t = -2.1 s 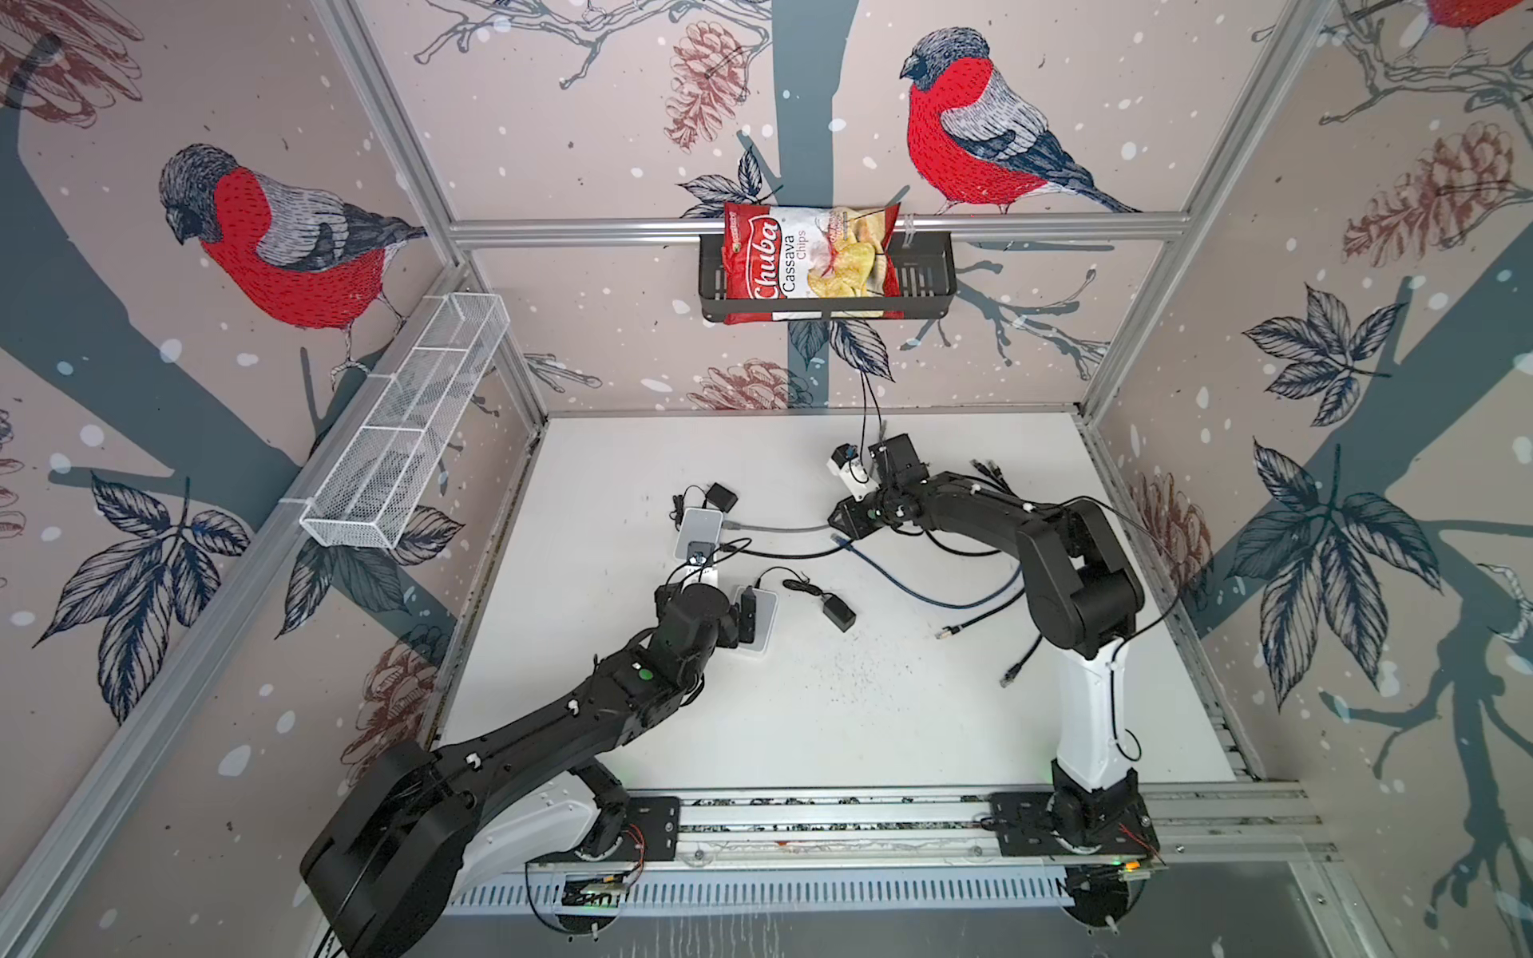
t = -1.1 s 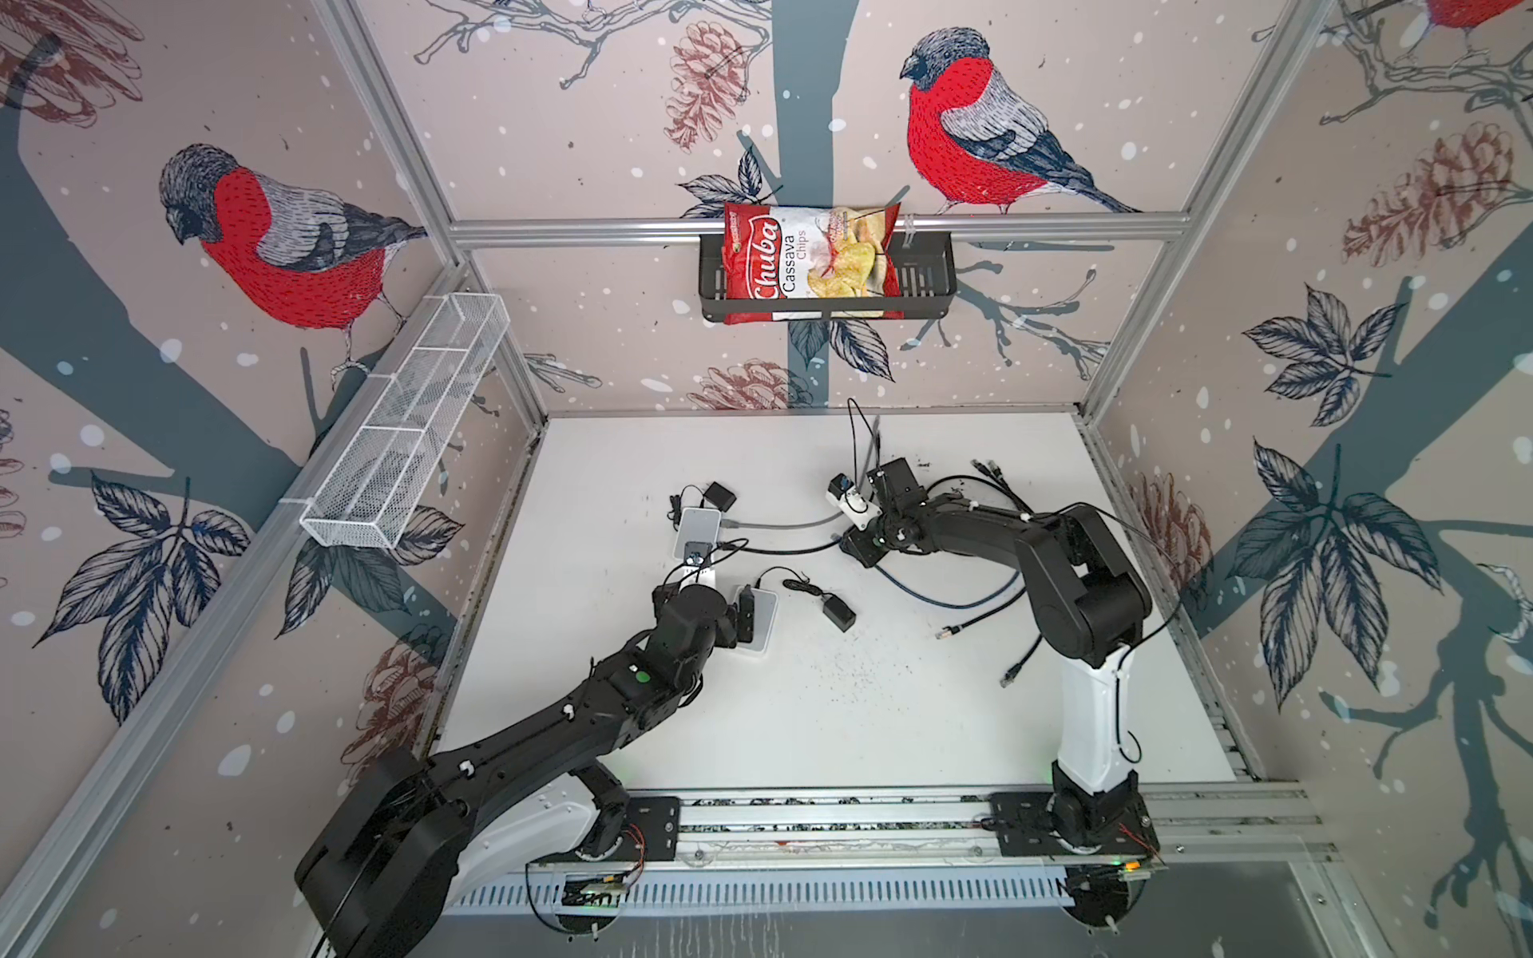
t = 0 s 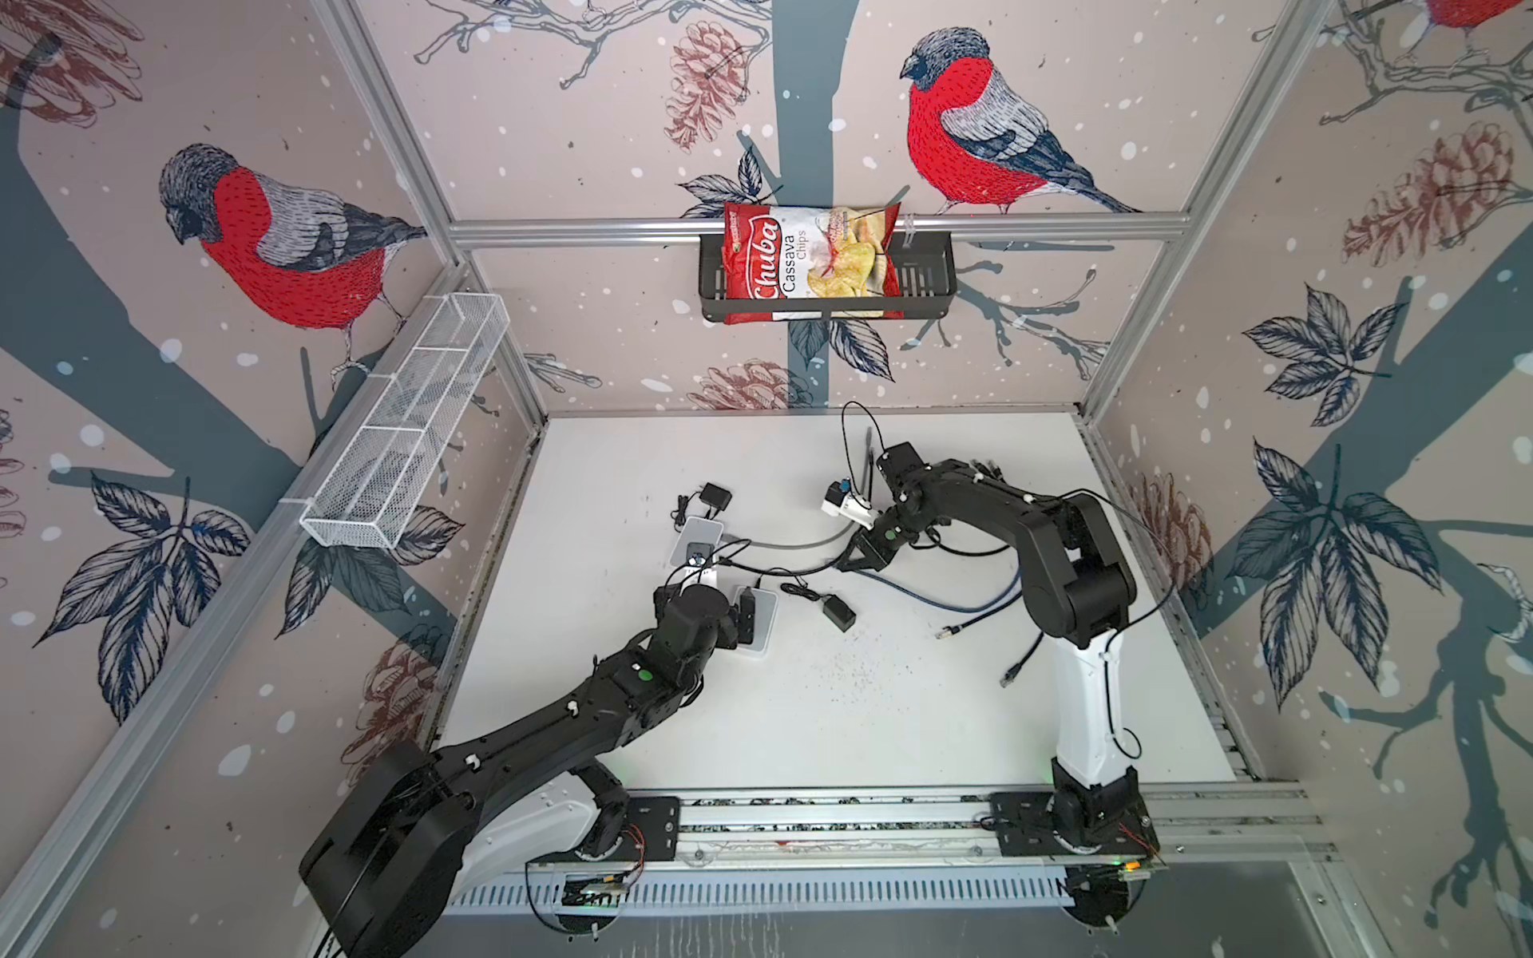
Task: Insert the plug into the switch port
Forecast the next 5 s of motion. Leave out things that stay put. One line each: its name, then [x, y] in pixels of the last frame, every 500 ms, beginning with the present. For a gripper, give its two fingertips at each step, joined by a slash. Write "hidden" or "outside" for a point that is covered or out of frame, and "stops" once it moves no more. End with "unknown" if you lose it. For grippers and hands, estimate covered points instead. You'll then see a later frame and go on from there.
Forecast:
blue ethernet cable: [929, 592] [929, 586] [929, 582] [929, 582] [929, 584] [927, 592] [920, 604] [913, 616] [908, 627] stops
grey ethernet cable: [819, 529] [817, 528] [817, 524] [817, 522] [814, 511] stops
robot's left gripper: [688, 584]/[747, 590] [689, 585]/[747, 591] [723, 557]/[778, 576] [785, 530]/[828, 565] [774, 504]/[817, 535] [765, 489]/[810, 516] [770, 485]/[819, 509] [712, 521]/[769, 532] [684, 579]/[740, 579] [705, 589]/[755, 587] [724, 590]/[764, 587]
robot's right gripper: [841, 568]/[842, 566] [837, 553]/[839, 552] [840, 536]/[843, 534] [840, 534]/[843, 532] [842, 535]/[844, 534] [848, 543]/[850, 541] [844, 553]/[847, 550] [815, 593]/[817, 588] [807, 635]/[809, 631] [805, 617]/[808, 612] [796, 618]/[798, 613]

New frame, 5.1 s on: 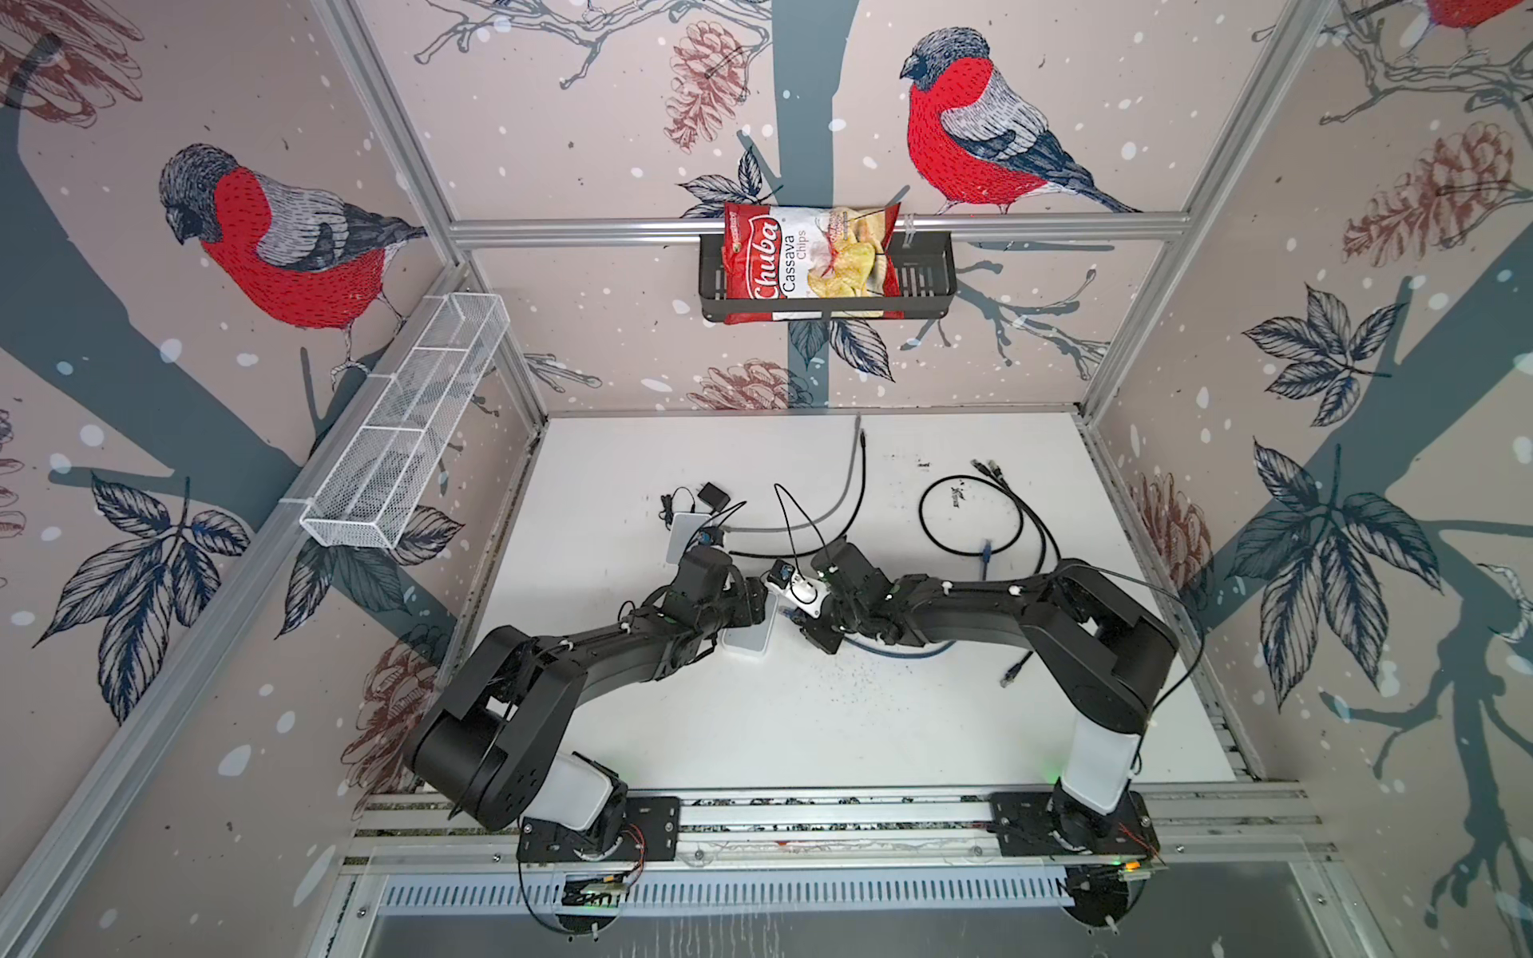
robot's left gripper: [726, 592]/[765, 589] [733, 598]/[767, 595] [734, 599]/[766, 597] [734, 601]/[765, 599] [734, 601]/[765, 599] [736, 598]/[766, 597] [740, 595]/[768, 595] [748, 587]/[775, 590] [728, 592]/[768, 594] [695, 582]/[748, 581] [681, 559]/[736, 556]
robot's right gripper: [795, 619]/[797, 615] [789, 627]/[791, 622] [789, 625]/[791, 620] [798, 622]/[801, 617] [792, 614]/[794, 610] [786, 618]/[789, 614] [784, 618]/[786, 613] [786, 612]/[788, 607] [780, 612]/[782, 607] [770, 601]/[773, 593] [772, 583]/[793, 550]

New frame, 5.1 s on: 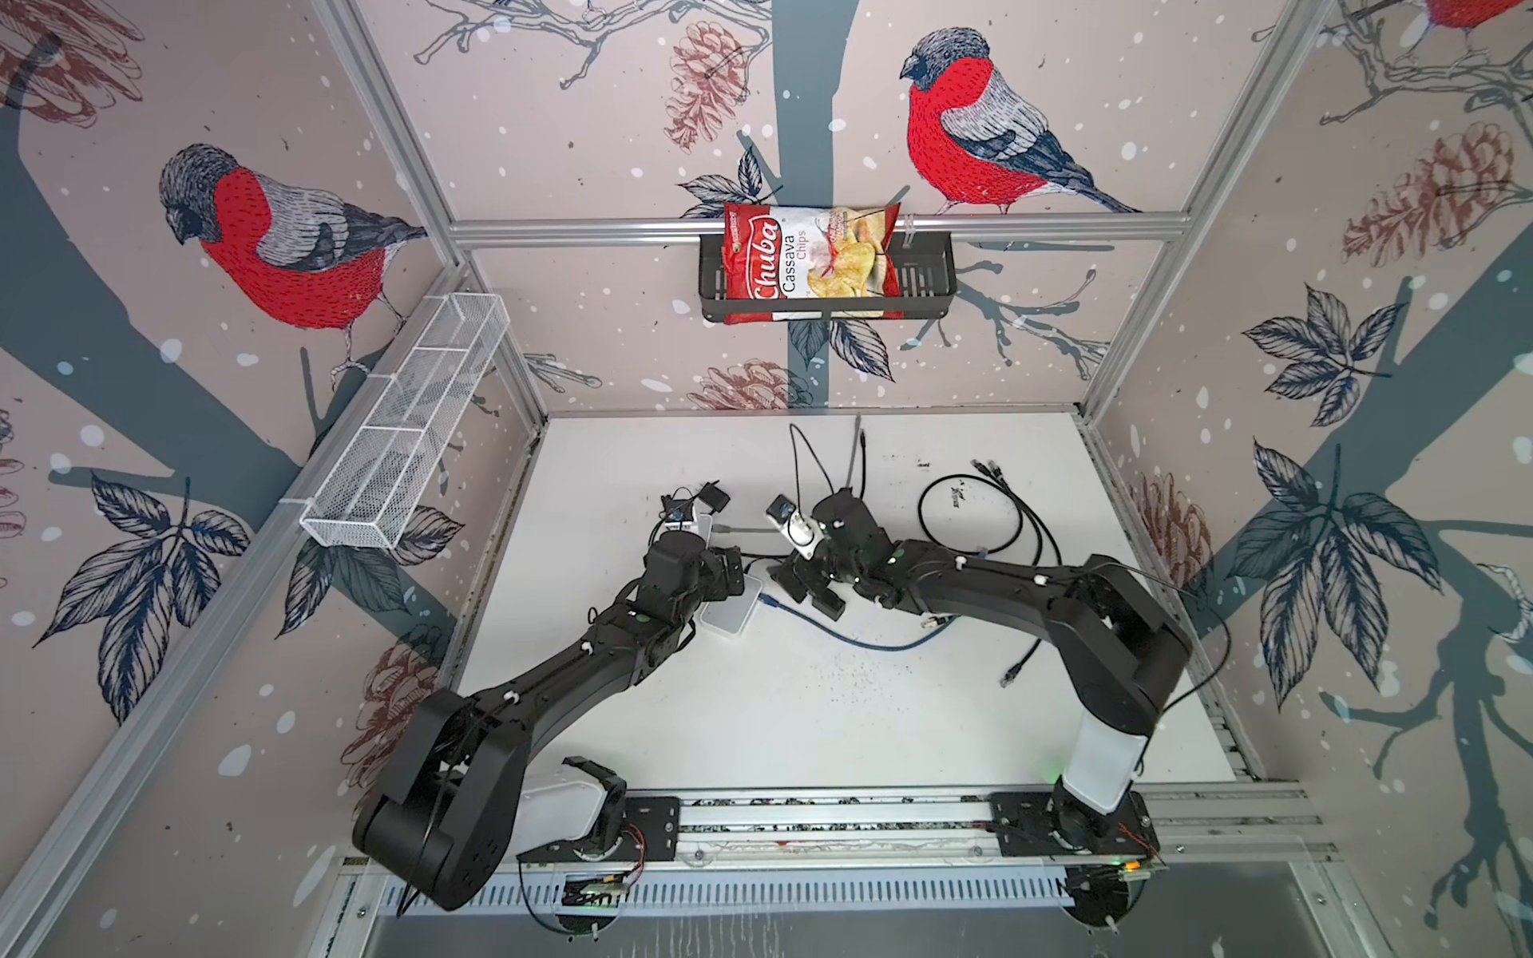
long looped black ethernet cable: [982, 534] [979, 534] [977, 534] [971, 532] [957, 522] [956, 515] [954, 500] [945, 499] [931, 507] [922, 514] [921, 517]
robot's left gripper: [681, 553]/[737, 551] [695, 548]/[753, 556] [727, 559]/[782, 576] [780, 560]/[830, 593] [833, 582]/[871, 632] [868, 585]/[902, 638] [867, 585]/[901, 637] [863, 577]/[902, 626] [911, 564]/[942, 610] [855, 559]/[891, 596] [819, 560]/[860, 595]
robot's right gripper: [772, 568]/[807, 523] [910, 501]/[968, 504] [979, 550]/[1023, 566] [996, 585]/[1020, 598] [999, 575]/[1001, 576] [1009, 545]/[1011, 546] [1014, 509]/[1016, 510] [1008, 486]/[1009, 487] [993, 502]/[994, 502] [930, 508]/[950, 504] [933, 564]/[944, 549]

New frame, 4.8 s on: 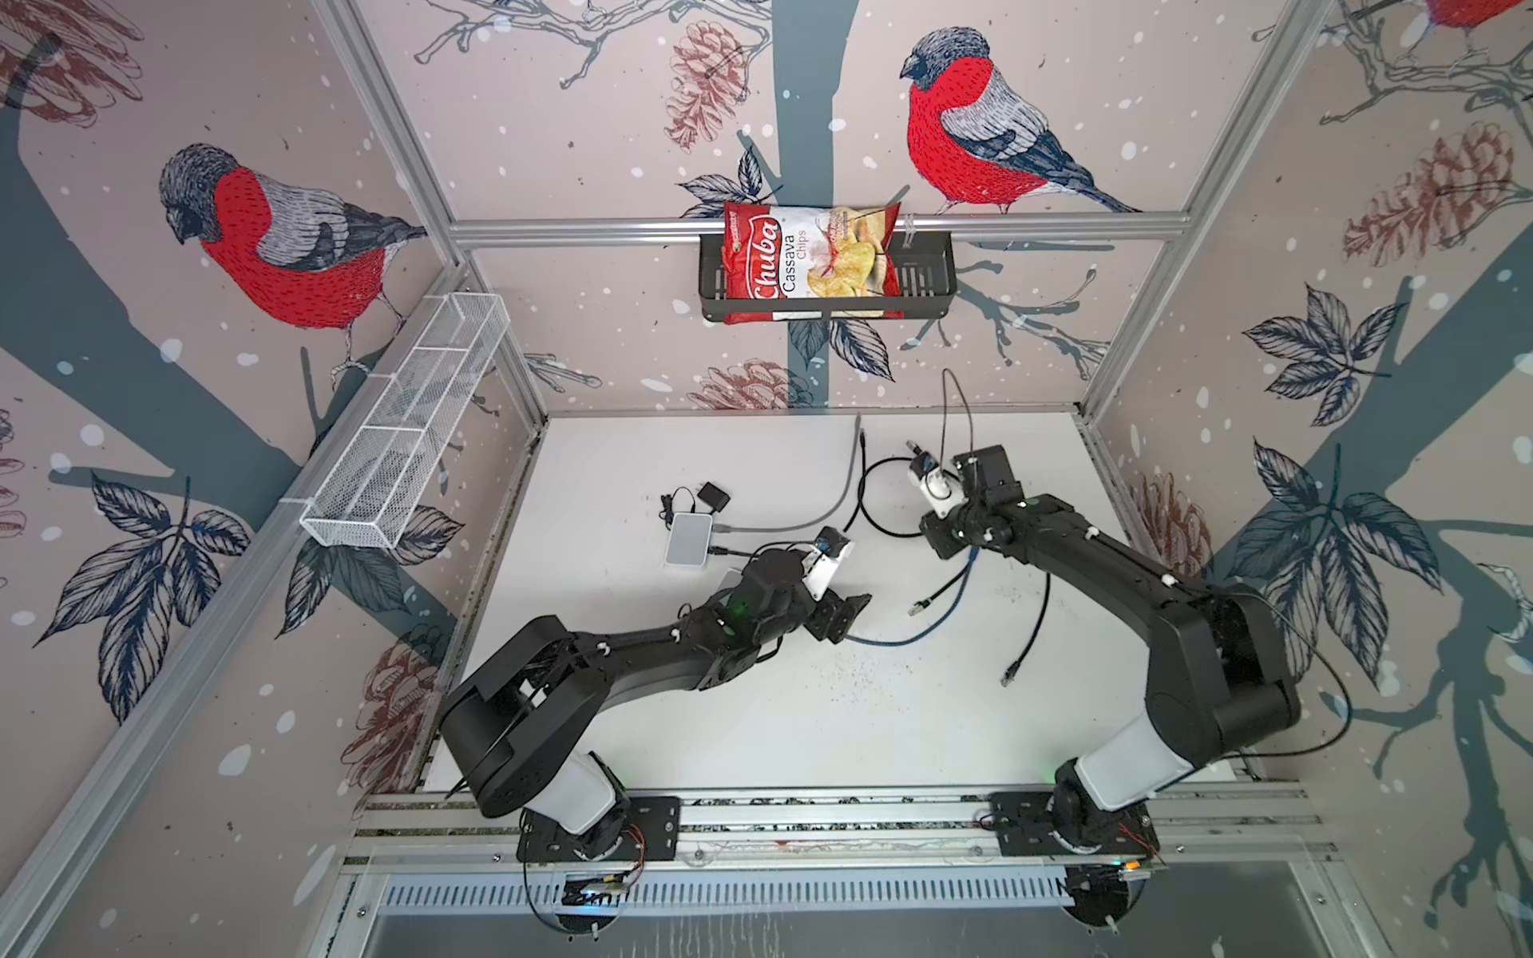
robot's left gripper: [830, 562]/[869, 598] [812, 563]/[853, 599] [809, 561]/[850, 597] [806, 561]/[848, 596] [800, 556]/[843, 589] [792, 545]/[838, 574] [805, 549]/[848, 573] [812, 553]/[852, 570] [833, 558]/[860, 569] [847, 561]/[860, 566] [855, 565]/[860, 567]
robot's right gripper: [922, 530]/[935, 521] [944, 588]/[951, 568] [938, 605]/[940, 586] [920, 599]/[921, 591] [907, 590]/[907, 589] [891, 574]/[891, 572] [881, 578]/[881, 576] stops

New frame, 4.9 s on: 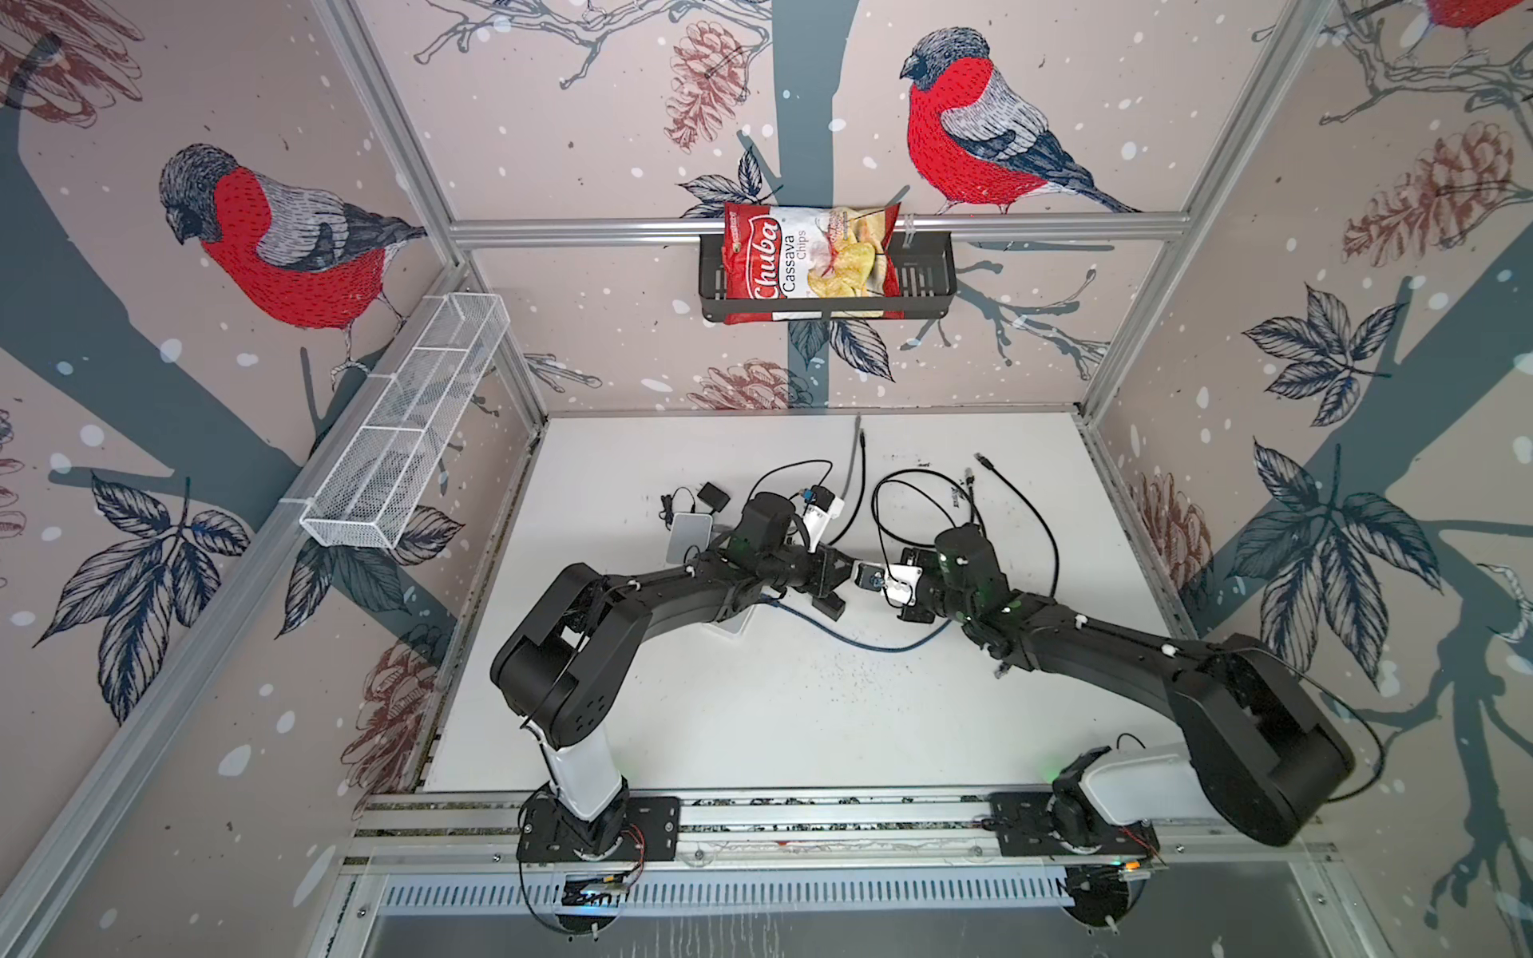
long looped black ethernet cable: [922, 527] [917, 522] [913, 527] [909, 533] [908, 536] [908, 536] [908, 536] [908, 536] [908, 542] [908, 555] [904, 572]
robot's left gripper: [854, 564]/[860, 566] [844, 576]/[849, 579] [839, 595]/[843, 601] [830, 612]/[834, 620] [835, 602]/[839, 610] [835, 602]/[839, 610] [836, 603]/[840, 611] [837, 603]/[840, 611] [836, 602]/[840, 610] [788, 551]/[832, 598] [696, 557]/[752, 565]
robot's right gripper: [878, 571]/[879, 569] [879, 569]/[881, 560] [878, 588]/[879, 574] [867, 599]/[867, 579] [853, 612]/[850, 591] [849, 608]/[847, 594] [847, 608]/[845, 594] [847, 611]/[845, 597] [846, 606]/[846, 603] [837, 607]/[837, 602] [813, 601]/[814, 597]

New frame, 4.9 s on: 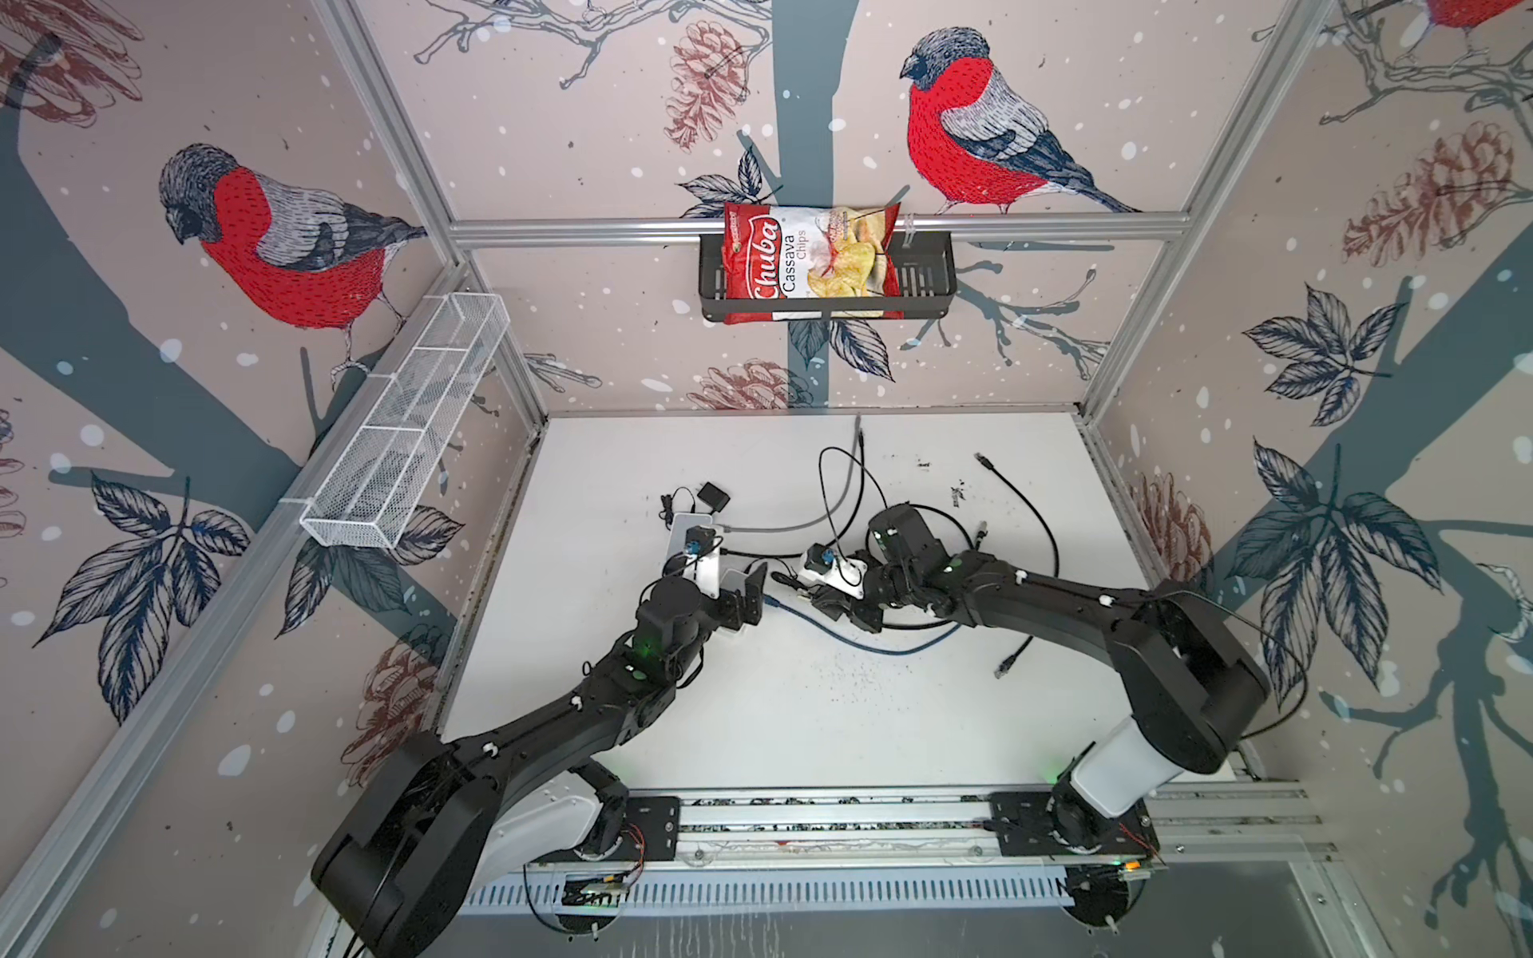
robot's left gripper: [707, 552]/[763, 565] [681, 573]/[734, 571] [691, 584]/[739, 583] [710, 577]/[745, 578] [708, 586]/[740, 584] [713, 589]/[742, 586] [719, 593]/[745, 590] stops
robot's right gripper: [818, 603]/[818, 598] [797, 623]/[799, 618] [790, 620]/[792, 616] [783, 628]/[785, 624] [781, 631]/[783, 626] [775, 626]/[777, 622] [775, 631]/[778, 627] [773, 626]/[775, 623] [768, 623]/[771, 619] stops

